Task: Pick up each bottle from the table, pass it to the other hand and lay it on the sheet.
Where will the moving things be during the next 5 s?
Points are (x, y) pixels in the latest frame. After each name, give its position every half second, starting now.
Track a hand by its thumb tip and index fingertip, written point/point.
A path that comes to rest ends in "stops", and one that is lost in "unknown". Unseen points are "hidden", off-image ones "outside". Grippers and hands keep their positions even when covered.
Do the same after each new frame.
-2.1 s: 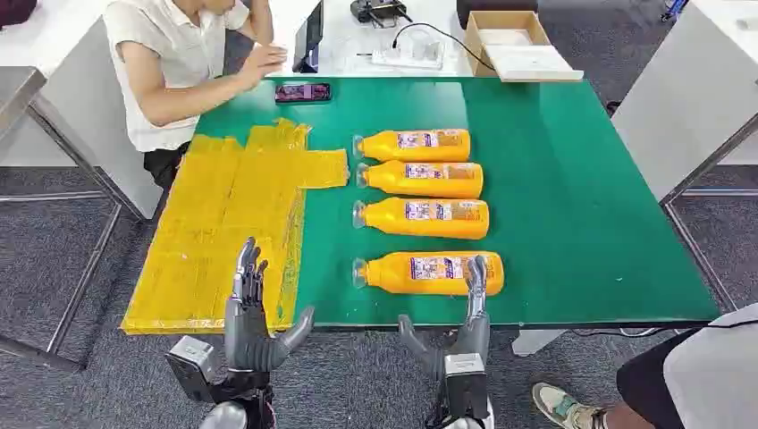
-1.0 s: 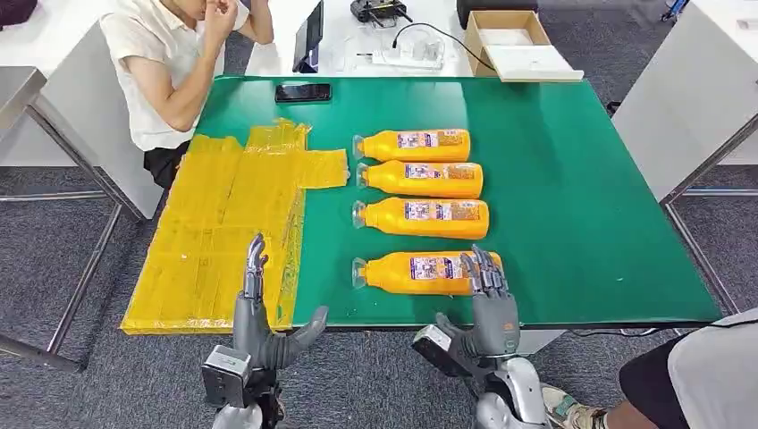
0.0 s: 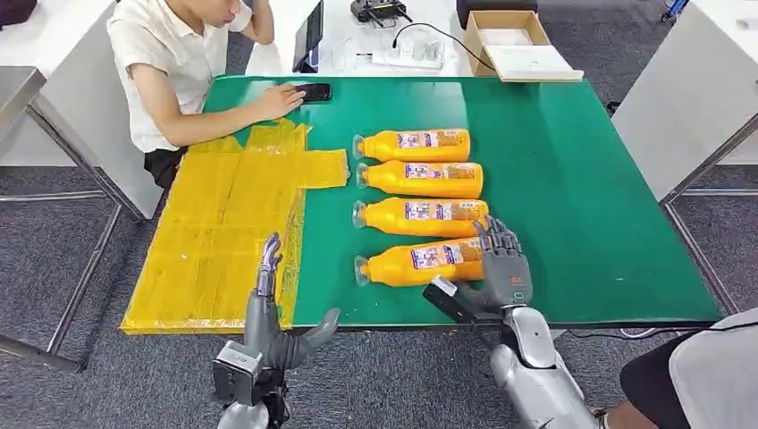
orange detergent bottle: (430, 262) (430, 251) (427, 253) (418, 253) (403, 256) (385, 267) (375, 273) (367, 274) (353, 272) (326, 276) (322, 275)
left robot hand: (336, 311)/(276, 235) (340, 306)/(281, 230) (347, 308)/(299, 234) (355, 308)/(312, 234) (358, 301)/(318, 226) (348, 293)/(304, 220) (321, 279)/(263, 216) (321, 283)/(265, 226) (333, 297)/(284, 249) (345, 308)/(313, 241) (342, 306)/(304, 249)
right robot hand: (451, 284)/(476, 222) (450, 271)/(476, 209) (446, 278)/(465, 224) (442, 276)/(455, 229) (436, 280)/(441, 238) (424, 303)/(421, 252) (411, 317)/(413, 262) (402, 319)/(409, 262) (386, 319)/(402, 258) (364, 322)/(379, 258) (352, 325)/(364, 262)
human hand holding controller: outside (756, 108)/(750, 97) (743, 135)/(727, 121) (725, 154)/(703, 142) (734, 153)/(713, 138) (751, 132)/(737, 103) outside outside outside outside outside

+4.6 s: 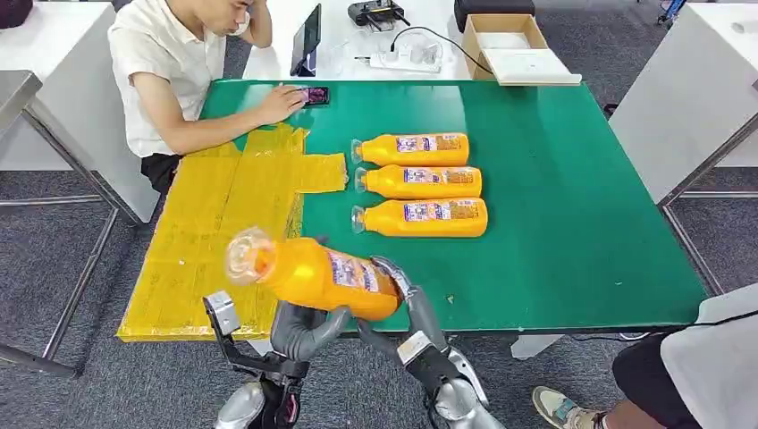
orange detergent bottle: (320, 277) (322, 275) (319, 273) (315, 271) (302, 263) (282, 250) (262, 241) (239, 250) (236, 247) stops
orange detergent bottle: (423, 218) (423, 218) (423, 218) (423, 218) (423, 218) (423, 218) (423, 218) (423, 218) (423, 218) (423, 218) (425, 239)
left robot hand: (347, 311)/(320, 238) (340, 305)/(300, 252) (336, 301)/(287, 256) (335, 297)/(282, 255) (321, 289)/(275, 245) (299, 277)/(263, 229) (280, 268)/(255, 217) (268, 267)/(261, 225) (266, 263)/(262, 218) (268, 264)/(257, 201) (267, 259)/(227, 182)
right robot hand: (359, 322)/(373, 258) (350, 326)/(361, 263) (338, 330)/(351, 270) (328, 337)/(345, 274) (343, 338)/(358, 269) (368, 331)/(378, 260) (387, 325)/(392, 254) (379, 326)/(379, 256) (374, 325)/(373, 257) (382, 330)/(381, 262) (385, 336)/(393, 265)
human hand (seated person) on the left: (282, 85)/(308, 92) (284, 82)/(316, 89) (290, 86)/(317, 91) (297, 95)/(317, 98) (298, 97)/(318, 98) (298, 92)/(317, 93) (295, 88)/(316, 88) (285, 83)/(314, 87) (290, 89)/(313, 92) (324, 138)/(343, 149) (359, 204)/(366, 224)

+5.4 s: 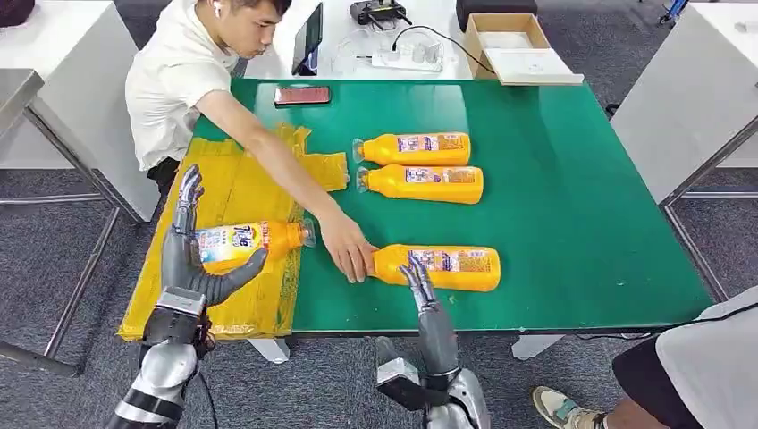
orange detergent bottle: (236, 243) (233, 233) (251, 139) stops
orange detergent bottle: (429, 267) (428, 267) (428, 267) (426, 262) (423, 257) (415, 254) (395, 261) (379, 263) (369, 259) (346, 251) (335, 250)
left robot hand: (264, 250)/(195, 167) (270, 263)/(200, 184) (281, 267)/(212, 188) (290, 263)/(227, 185) (297, 261)/(239, 180) (306, 261)/(252, 177) (294, 253)/(235, 180) (261, 244)/(194, 200) (286, 263)/(231, 212) (323, 293)/(275, 237) (334, 311)/(296, 249)
right robot hand: (381, 339)/(402, 267) (432, 314)/(459, 253) (456, 292)/(483, 231) (454, 286)/(477, 226) (450, 280)/(465, 228) (444, 275)/(454, 232) (435, 286)/(436, 242) (415, 299)/(432, 245) (405, 299)/(428, 240) (385, 290)/(409, 231) (379, 290)/(400, 229)
human hand (seated person) on the left: (377, 250)/(372, 273) (276, 222)/(279, 245) (274, 124)/(282, 135) (268, 85)/(285, 90) (269, 94)/(291, 97) (274, 84)/(299, 94) (282, 86)/(305, 96) (283, 83)/(305, 94) (283, 84)/(302, 93) stops
human hand holding controller: outside (756, 56)/(746, 32) (733, 73)/(709, 57) (715, 108)/(688, 94) (703, 128)/(685, 109) (738, 114)/(719, 90) outside outside outside outside outside

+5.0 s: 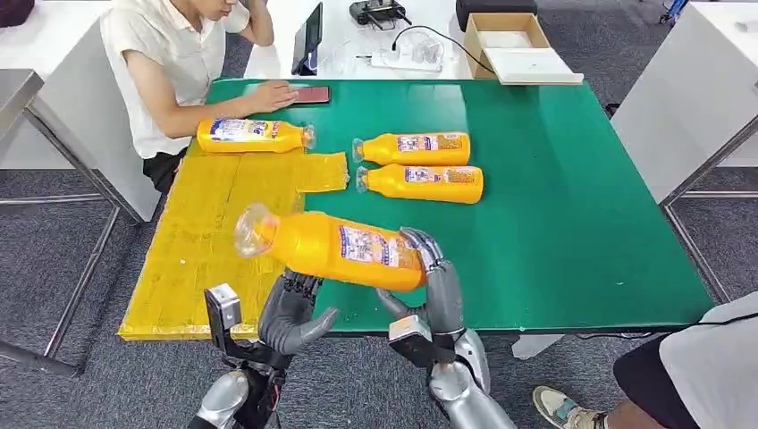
orange detergent bottle: (335, 250) (296, 276) (282, 280) (268, 269) (250, 256) (233, 243) (231, 242) (238, 249) (244, 254) (247, 255) (247, 227)
orange detergent bottle: (423, 184) (423, 184) (423, 184) (423, 184) (427, 220) (432, 257) (434, 271) stops
left robot hand: (334, 311)/(296, 249) (334, 307)/(313, 232) (326, 293)/(297, 223) (304, 276)/(282, 241) (278, 269)/(259, 228) (251, 262)/(236, 215) (246, 261)/(235, 211) (255, 265)/(247, 214) (259, 268)/(251, 211) (254, 271)/(243, 198) (260, 276)/(233, 191)
right robot hand: (379, 290)/(400, 229) (345, 313)/(361, 252) (326, 322)/(342, 264) (310, 337)/(334, 262) (338, 336)/(359, 265) (367, 335)/(384, 268) (379, 332)/(395, 268) (380, 329)/(396, 266) (382, 328)/(397, 267) (382, 332)/(398, 270) (402, 329)/(418, 268)
human hand (seated person) on the left: (283, 84)/(298, 91) (213, 63)/(218, 71) (267, 120)/(276, 128) (373, 169)/(375, 184) (345, 156)/(349, 168) (317, 143)/(322, 152) (274, 151)/(277, 160) (221, 173)/(219, 184) (193, 193)/(187, 209) (203, 212)/(192, 235) (212, 199)/(204, 222)
human hand (seated person) on the right: outside (224, 45)/(231, 57) (205, 83)/(206, 96) (212, 79)/(213, 90) stops

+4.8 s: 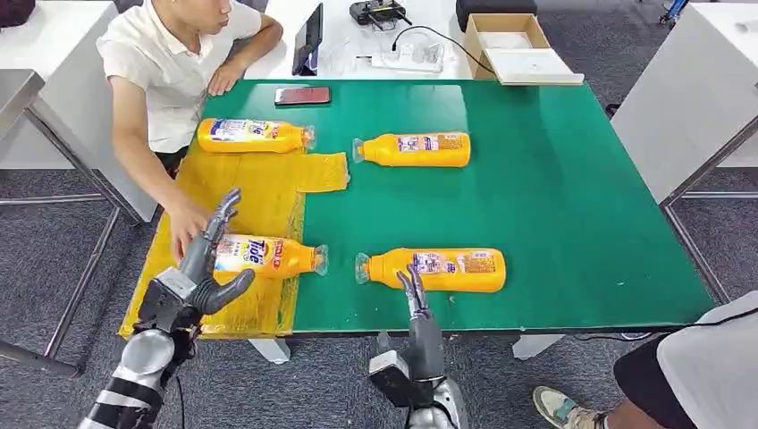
orange detergent bottle: (249, 256) (244, 184) (244, 167) (245, 165) stops
orange detergent bottle: (434, 269) (434, 269) (433, 268) (433, 267) (431, 265) (424, 255) (419, 248) (408, 251) (398, 249) (392, 243) (333, 263)
left robot hand: (251, 273)/(238, 191) (273, 281)/(224, 192) (286, 282)/(234, 191) (296, 281)/(249, 190) (307, 279)/(264, 189) (318, 275)/(282, 185) (327, 271)/(297, 182) (307, 257)/(262, 183) (291, 253)/(233, 191) (298, 282)/(249, 211) (319, 307)/(290, 224)
right robot hand: (383, 334)/(398, 273) (431, 322)/(448, 261) (444, 312)/(463, 250) (448, 301)/(470, 240) (450, 290)/(473, 232) (446, 276)/(463, 230) (443, 265)/(454, 229) (439, 274)/(447, 235) (432, 283)/(441, 237) (422, 284)/(446, 234) (375, 300)/(396, 241)
human hand (seated person) on the left: (208, 223)/(195, 251) (218, 163)/(217, 178) (216, 169)/(215, 183) (211, 193)/(208, 207) (207, 212)/(201, 227) stops
human hand holding controller: outside outside outside outside (700, 116)/(674, 105) (695, 128)/(671, 116) (692, 131)/(669, 120) outside outside outside outside

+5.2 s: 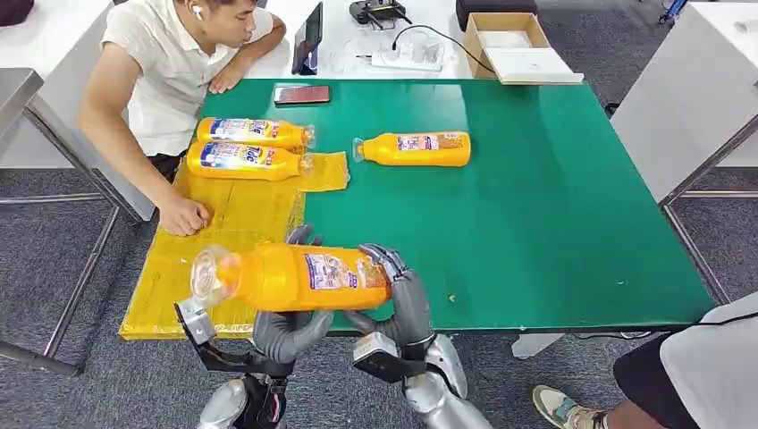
orange detergent bottle: (295, 277) (257, 288) (248, 288) (246, 245) (256, 253) (266, 261) (270, 262) (272, 260) stops
orange detergent bottle: (415, 149) (415, 149) (415, 149) (415, 149) (419, 201) (423, 252) (425, 262) stops
left robot hand: (328, 312)/(307, 226) (313, 303)/(294, 224) (304, 301)/(282, 251) (289, 257)/(225, 230) (279, 270)/(244, 233) (270, 282)/(263, 235) (274, 283)/(271, 233) (281, 282)/(276, 229) (273, 276)/(247, 217) (241, 263)/(164, 192) (216, 252)/(98, 173)
right robot hand: (347, 312)/(360, 247) (320, 321)/(328, 254) (308, 326)/(319, 257) (320, 371)/(334, 281) (349, 356)/(362, 275) (378, 342)/(390, 270) (385, 337)/(397, 270) (386, 334)/(399, 272) (392, 330)/(408, 269) (406, 321)/(428, 261) (418, 314)/(444, 254)
human hand (seated person) on the left: (208, 212)/(203, 225) (207, 212)/(201, 225) (240, 124)/(243, 134) (372, 139)/(365, 154) (377, 179)/(369, 193) (382, 218)/(372, 233) (329, 183)/(323, 198) (263, 129)/(261, 144) (223, 116)/(221, 131) (223, 164)/(213, 181) (224, 201)/(206, 220)

